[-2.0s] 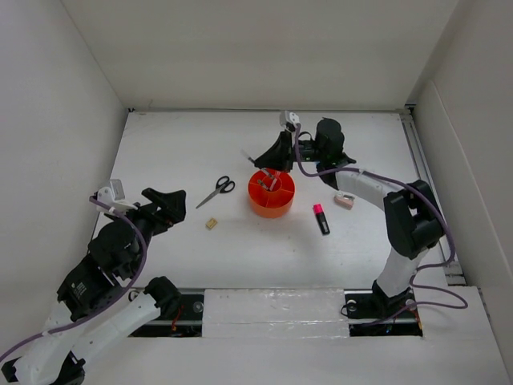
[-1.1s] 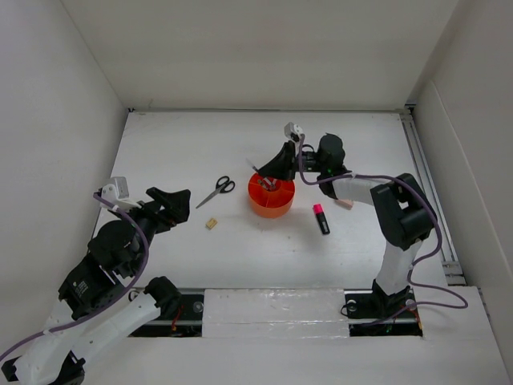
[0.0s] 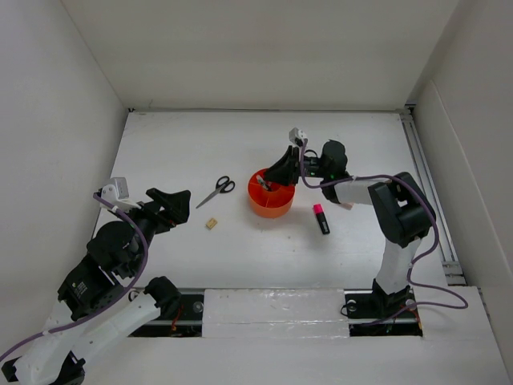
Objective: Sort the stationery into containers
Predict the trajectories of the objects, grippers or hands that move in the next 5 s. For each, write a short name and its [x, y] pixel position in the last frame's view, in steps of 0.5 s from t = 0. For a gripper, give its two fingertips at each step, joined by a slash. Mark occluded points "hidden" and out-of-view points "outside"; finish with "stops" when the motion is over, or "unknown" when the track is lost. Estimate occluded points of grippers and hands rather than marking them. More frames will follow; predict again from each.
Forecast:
blue-capped highlighter: hidden hidden [324, 170] [324, 170] [324, 170] [324, 170] [315, 171] [286, 173] [251, 184] [241, 187] [239, 185]
robot's left gripper: [161, 199]/[189, 190] [161, 199]/[188, 190] [161, 199]/[189, 189] [161, 199]/[189, 189] [162, 199]/[190, 189] [163, 199]/[191, 189] [162, 199]/[190, 189] [180, 192]/[209, 184] [221, 174]/[248, 171] [227, 178]/[247, 176] [230, 173]/[241, 173]
robot's right gripper: [263, 178]/[264, 174] [270, 176]/[272, 151] [318, 144]/[341, 138] [323, 166]/[345, 167] [318, 172]/[336, 172] [321, 175]/[336, 174] [326, 177]/[332, 176] [313, 155]/[320, 153] [251, 198]/[257, 193] [244, 194]/[250, 190] [239, 197]/[245, 192]

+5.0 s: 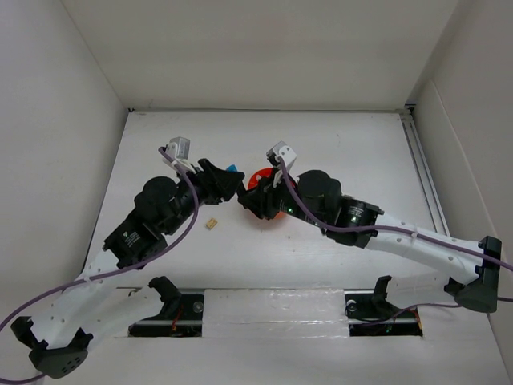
blue-capped highlighter: [239, 184] [239, 184] [239, 175] [236, 149] [247, 146] [256, 159] [261, 168] [264, 177] stops
robot's left gripper: [230, 173]/[241, 173] [238, 171]/[241, 171] [236, 160]/[239, 160] [234, 136]/[238, 136] [247, 134]/[250, 134] [257, 147]/[259, 148] [262, 153]/[264, 153] [258, 158]/[266, 160] [231, 141]/[257, 141] [189, 154]/[214, 139] [194, 173]/[219, 160]
robot's right gripper: [239, 197]/[245, 192] [239, 198]/[245, 193] [250, 206]/[273, 187] [310, 218]/[329, 200] [313, 228]/[333, 210] [310, 229]/[330, 211] [314, 230]/[335, 212] [314, 229]/[336, 211] [294, 227]/[320, 215] [309, 216]/[332, 215] [314, 220]/[325, 220]

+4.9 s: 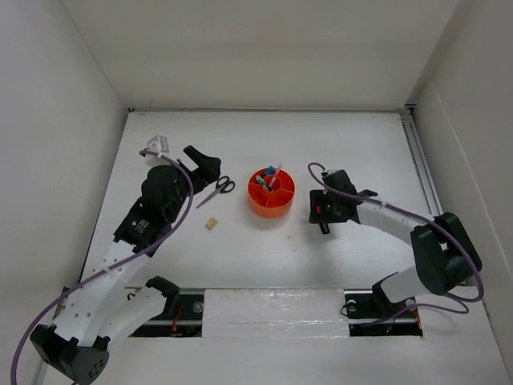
pink-capped highlighter: [321, 219] [314, 215] [315, 214] [282, 207] [263, 200] [258, 200] [256, 200] [249, 182] [235, 156] [245, 157] [256, 159]
robot's left gripper: [193, 173]/[218, 159] [194, 175]/[219, 162] [214, 172]/[237, 166] [247, 178]/[263, 185] [250, 179]/[265, 187] [249, 177]/[262, 181] [258, 178]/[259, 179] [257, 174]/[258, 174] [228, 138]/[231, 138] [242, 135]/[245, 135] [254, 138]/[256, 139]
robot's right gripper: [311, 220]/[328, 219] [310, 215]/[317, 214] [311, 214]/[319, 213] [275, 207]/[282, 204] [255, 198]/[262, 194] [252, 199]/[258, 195] [251, 199]/[258, 195] [246, 199]/[265, 189] [280, 204]/[302, 192] [308, 216]/[329, 205] [305, 219]/[326, 208]

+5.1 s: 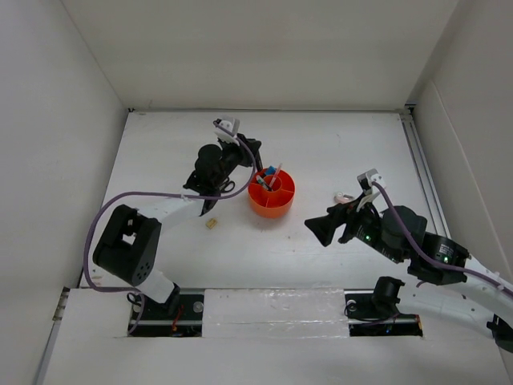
clear pink pen: [276, 176] [276, 176] [274, 176] [272, 176] [269, 177] stops
blue-capped highlighter: [267, 176] [267, 176] [266, 177] [263, 177] [258, 181] [254, 185] stops
pink-capped highlighter: [257, 159] [257, 163] [258, 171] [258, 182] [256, 186] [255, 190] stops
small tan eraser: [211, 224] [211, 224] [211, 224] [211, 224] [211, 224] [211, 224] [211, 224] [211, 224] [211, 224] [211, 224] [229, 225]
robot's left gripper: [256, 140]/[258, 140] [258, 147]/[260, 148] [258, 151]/[260, 152] [255, 160]/[262, 162] [235, 149]/[260, 150] [194, 164]/[215, 151] [193, 209]/[215, 193] [196, 228]/[218, 212] [200, 224]/[216, 212] [202, 227]/[216, 217] [206, 223]/[216, 216]
robot's right gripper: [305, 219]/[326, 208] [305, 221]/[327, 209] [305, 221]/[327, 210] [305, 221]/[327, 210] [304, 215]/[329, 206] [336, 182]/[362, 192] [343, 181]/[369, 191] [341, 184]/[366, 190] [339, 187]/[363, 192] stops

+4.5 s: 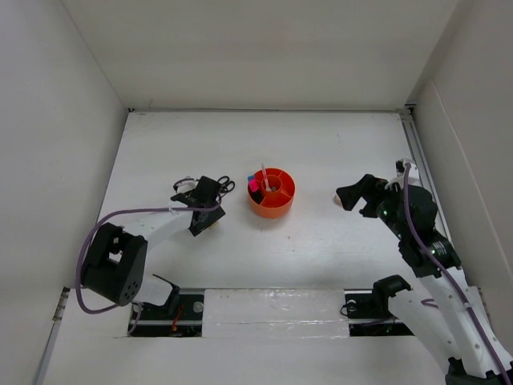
small tan eraser: [211, 224] [229, 225] [247, 225] [250, 225] hidden hidden hidden hidden hidden [268, 238] [265, 232]
robot's left gripper: [202, 227]/[216, 217] [206, 223]/[216, 216] [212, 217]/[215, 215] [216, 225]/[228, 218] [237, 230]/[255, 226] [242, 222]/[256, 223] [246, 223]/[258, 224] [250, 224]/[256, 224] [249, 230]/[252, 231] [265, 238]/[268, 240] [265, 233]/[268, 235]
robot's right gripper: [338, 189]/[362, 193] [339, 190]/[363, 193] [339, 190]/[362, 193] [338, 191]/[361, 193] [337, 191]/[360, 193] [336, 192]/[359, 194] [335, 193]/[358, 194] [334, 194]/[357, 194] [334, 194]/[357, 194] [320, 209]/[335, 204] [285, 235]/[294, 228]

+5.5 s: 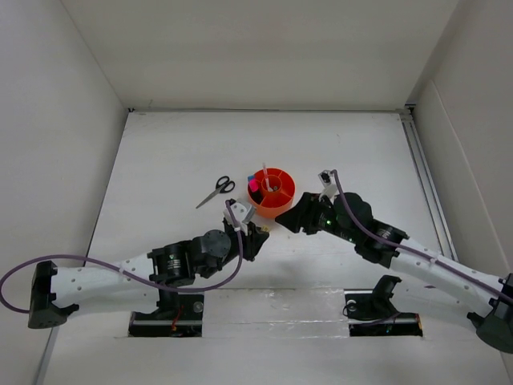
small tan eraser: [264, 229] [265, 230] [266, 232] [265, 233] [265, 233] [265, 232] [283, 167] [291, 163] [283, 160] [271, 164] [271, 166]
robot's left gripper: [264, 230]/[267, 232] [265, 231]/[268, 233] [265, 232]/[268, 234] [265, 232]/[268, 234] [260, 229]/[270, 235] [248, 222]/[274, 238] [216, 223]/[246, 224] [212, 222]/[241, 221] [214, 222]/[242, 221] [206, 221]/[231, 220] [212, 224]/[240, 224]
robot's right gripper: [275, 218]/[286, 218] [266, 222]/[275, 221] [262, 229]/[268, 227] [264, 229]/[266, 229] [263, 230]/[265, 229] [264, 225]/[266, 225] [285, 159]/[288, 159] [291, 156]/[293, 155] [281, 149]/[283, 148] [268, 159]/[270, 158] [268, 163]/[269, 161]

